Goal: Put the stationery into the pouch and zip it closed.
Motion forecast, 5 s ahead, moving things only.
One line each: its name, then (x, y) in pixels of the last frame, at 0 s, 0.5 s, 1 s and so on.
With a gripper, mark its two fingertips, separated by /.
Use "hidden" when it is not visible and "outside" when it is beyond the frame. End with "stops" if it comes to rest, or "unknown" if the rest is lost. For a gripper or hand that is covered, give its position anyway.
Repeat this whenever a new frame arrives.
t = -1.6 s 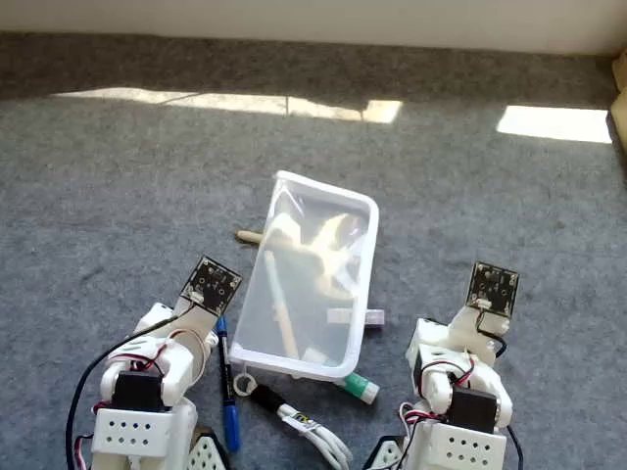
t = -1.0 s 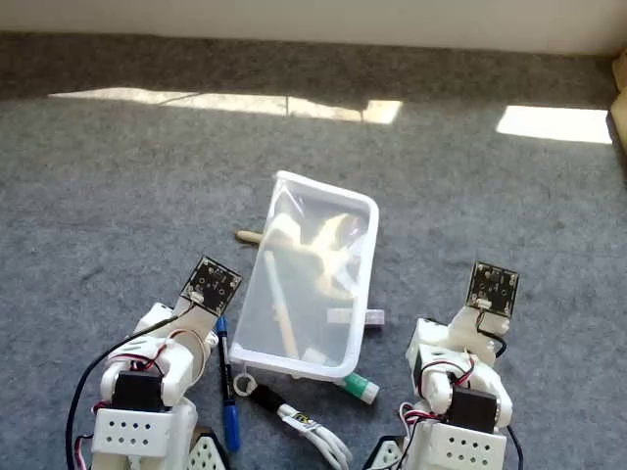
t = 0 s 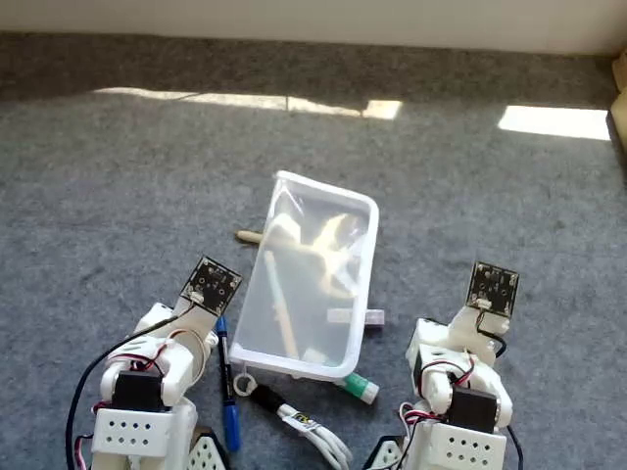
translucent zipper pouch: (307, 276) (307, 276) (307, 276) (307, 276) (307, 276) (307, 276) (307, 276) (307, 276) (307, 274) (314, 262) (331, 243)
coiled white cable zipper pull: (304, 426) (304, 426) (304, 426) (304, 426) (304, 426) (304, 426) (304, 426) (304, 426) (304, 422) (308, 396) (320, 362)
left gripper: (191, 325)/(203, 329) (172, 321)/(186, 324) (154, 316)/(169, 319) (135, 311)/(152, 313) (109, 318)/(146, 304) (84, 324)/(139, 296) (75, 327)/(136, 295) (75, 327)/(136, 295) (77, 326)/(138, 294) (93, 315)/(166, 289) (136, 296)/(227, 295)
right gripper: (435, 325)/(445, 326) (435, 315)/(445, 315) (434, 305)/(446, 305) (434, 295)/(447, 294) (373, 329)/(388, 317) (311, 362)/(330, 341) (274, 405)/(296, 378) (274, 410)/(290, 391) (274, 405)/(283, 395) (277, 374)/(287, 364) (295, 329)/(307, 321)

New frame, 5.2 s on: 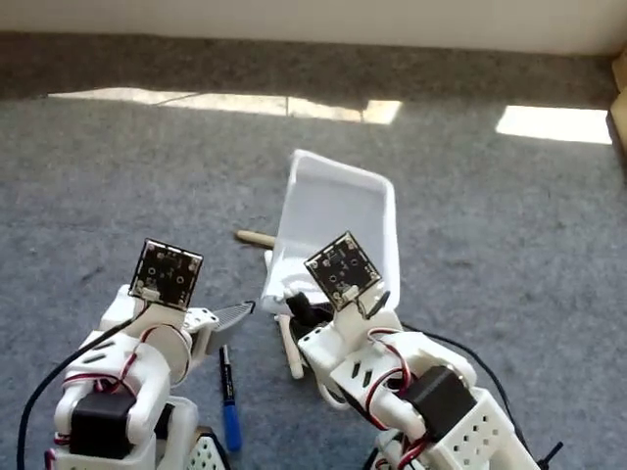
translucent zipper pouch: (335, 240) (336, 240) (335, 231) (334, 227) (335, 227) (322, 225) (298, 216) (291, 211) (302, 212) (310, 223) (294, 228)
coiled white cable zipper pull: (323, 354) (323, 354) (325, 356) (326, 357) (329, 359) (339, 354) (370, 335) (399, 322) (412, 322) (409, 329) (403, 331)
left gripper: (160, 291)/(253, 304) (194, 288)/(278, 310) (192, 285)/(273, 299) (193, 283)/(272, 292) (200, 279)/(271, 287) (211, 272)/(251, 274) (212, 270)/(229, 267) (211, 269)/(224, 266) (207, 271)/(240, 267) (198, 277)/(263, 282) (193, 271)/(236, 271)
right gripper: (302, 318)/(313, 310) (302, 318)/(313, 310) (303, 321)/(315, 313) (304, 323)/(315, 315) (305, 325)/(317, 318) (315, 323)/(327, 315) (345, 306)/(356, 299) (372, 295)/(385, 289) (387, 296)/(400, 290) (383, 304)/(396, 297) (376, 309)/(388, 302)

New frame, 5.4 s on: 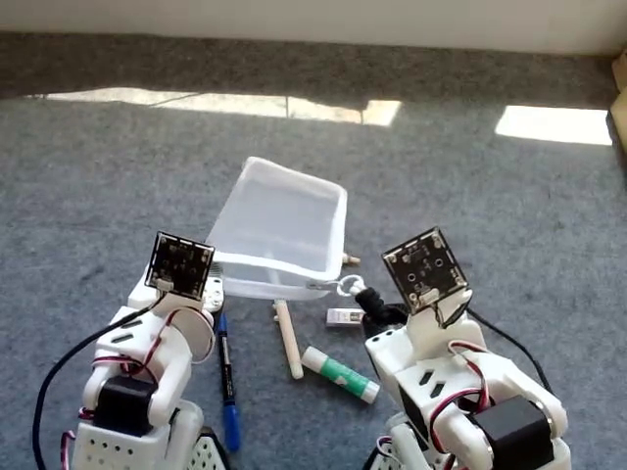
translucent zipper pouch: (281, 231) (221, 223) (206, 234) (186, 230) (186, 232) (179, 231) (184, 231) (175, 233) (164, 234) stops
coiled white cable zipper pull: (399, 333) (315, 316) (289, 312) (269, 289) (267, 286) (259, 293) (265, 293) (257, 289) (248, 286) stops
left gripper: (189, 265)/(215, 262) (147, 258)/(162, 255) (133, 250)/(145, 248) (115, 233)/(125, 231) (115, 233)/(125, 231) (113, 232)/(124, 230) (114, 232)/(125, 230) (105, 234)/(116, 231) (96, 235)/(107, 232) stops
right gripper: (370, 313)/(382, 305) (373, 309)/(408, 293) (368, 299)/(402, 283) (353, 302)/(385, 286) (336, 316)/(365, 296) (336, 324)/(362, 301) (336, 322)/(364, 299) (340, 326)/(367, 302) (345, 331)/(368, 305) (346, 330)/(363, 307) (349, 324)/(358, 307)

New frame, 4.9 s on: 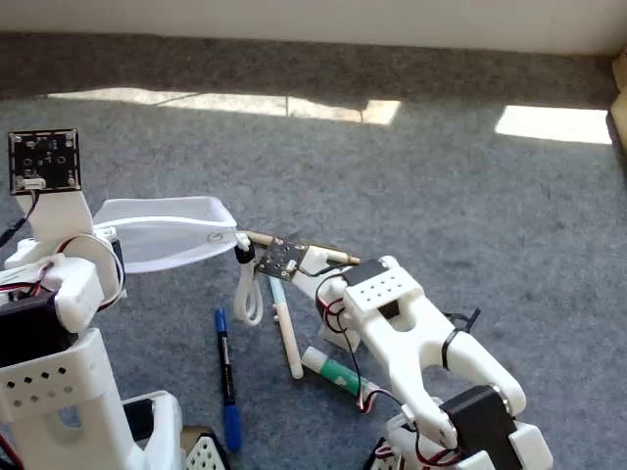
translucent zipper pouch: (164, 234) (182, 230) (224, 208) (241, 184) (245, 174) (245, 174) (245, 174) (245, 176) (236, 174) (202, 169) (167, 168)
coiled white cable zipper pull: (248, 286) (265, 289) (300, 273) (314, 240) (318, 223) hidden hidden hidden hidden hidden (254, 203)
small lilac rectangular case: hidden hidden (385, 247) (360, 217) (308, 190) (238, 157) (225, 147) hidden hidden hidden hidden
left gripper: (96, 235)/(107, 232) (113, 231)/(124, 229) (152, 204)/(163, 203) (167, 177)/(178, 177) (170, 166)/(181, 165) (170, 166)/(181, 165) (170, 166)/(181, 165) (170, 167)/(181, 166) (162, 167)/(173, 166) (130, 168)/(141, 166) (97, 173)/(108, 169)
right gripper: (349, 326)/(358, 308) (358, 298)/(371, 284) (374, 248)/(396, 241) (344, 212)/(371, 204) (286, 181)/(315, 165) (216, 149)/(241, 132) (204, 140)/(228, 125) (211, 151)/(233, 133) (224, 165)/(246, 146) (253, 193)/(276, 173) (284, 236)/(309, 217)

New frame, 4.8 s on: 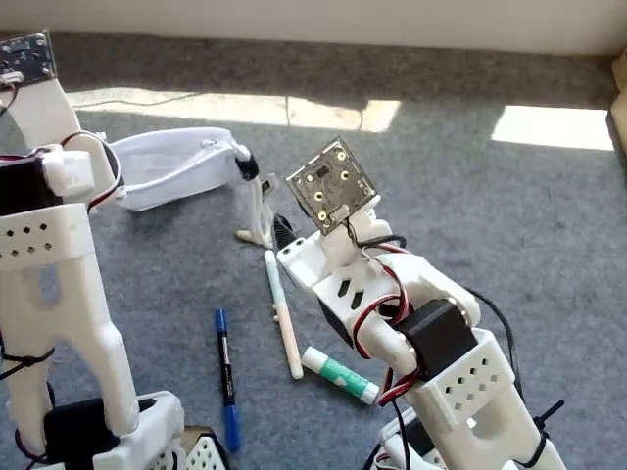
translucent zipper pouch: (172, 167) (159, 170) (145, 172) (145, 177) (145, 178) (145, 178) (146, 178) (158, 177) (186, 173) (198, 173) (209, 173)
coiled white cable zipper pull: (260, 203) (246, 203) (233, 203) (234, 205) (234, 206) (234, 206) (235, 206) (243, 209) (266, 213) (276, 215) (285, 218)
small lilac rectangular case: hidden hidden (122, 174) (124, 178) (124, 180) (124, 180) (125, 180) (136, 176) (167, 169) (178, 170) (188, 171)
green and white glue stick: (340, 375) (340, 375) (340, 375) hidden hidden hidden hidden (344, 377) (351, 364) (339, 323) (327, 283)
left gripper: (102, 171)/(113, 167) (90, 174)/(100, 170) (77, 177)/(88, 173) (79, 181)/(90, 178) (79, 183)/(90, 179) (79, 183)/(90, 179) (80, 183)/(91, 179) (90, 180)/(101, 176) (117, 173)/(128, 170) (127, 171)/(138, 168) (138, 169)/(149, 167)
right gripper: (276, 215)/(302, 197) (295, 266)/(321, 247) (313, 317)/(340, 297) (311, 354)/(336, 330) (311, 371)/(334, 348) (316, 374)/(335, 352) (320, 375)/(337, 354) (325, 371)/(342, 357) (332, 356)/(350, 343) (320, 320)/(342, 306) (309, 284)/(334, 268)

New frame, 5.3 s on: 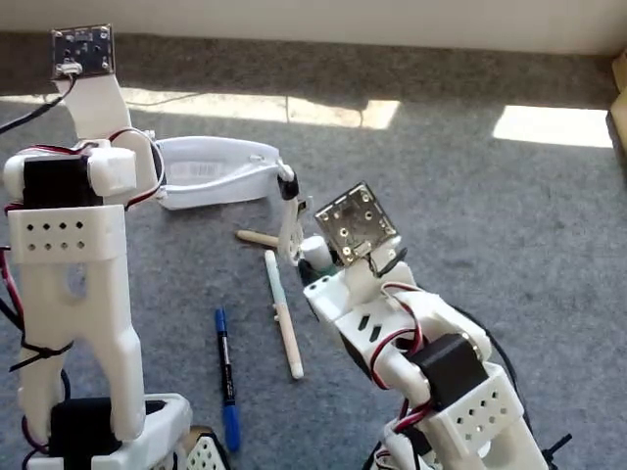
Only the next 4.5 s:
translucent zipper pouch: (216, 173) (216, 173) (216, 173) (216, 173) (216, 173) (196, 175) (162, 177) (136, 180) (123, 184) (116, 188)
coiled white cable zipper pull: (291, 219) (291, 219) (291, 219) hidden hidden hidden hidden (227, 210) (217, 211) (211, 208)
small lilac rectangular case: (195, 171) (195, 171) (195, 171) (195, 171) (195, 171) (174, 174) (139, 178) (113, 184) (103, 189) hidden
green and white glue stick: (319, 258) (262, 214) (237, 167) (208, 134) (221, 132) (196, 151) (147, 173) (114, 188) (104, 193) hidden
left gripper: (144, 167)/(155, 165) (144, 167)/(155, 165) (143, 167)/(154, 165) (143, 167)/(154, 165) (143, 167)/(154, 165) (124, 170)/(135, 168) (92, 175)/(103, 172) (67, 183)/(78, 179) (56, 191)/(67, 186) (49, 196)/(60, 192)
right gripper: (302, 262)/(329, 246) (238, 210)/(271, 190) (211, 157)/(248, 137) (185, 122)/(219, 104) (197, 121)/(228, 102) (215, 152)/(245, 132) (240, 194)/(271, 175) (259, 234)/(290, 214) (264, 249)/(293, 230) (264, 252)/(289, 232)

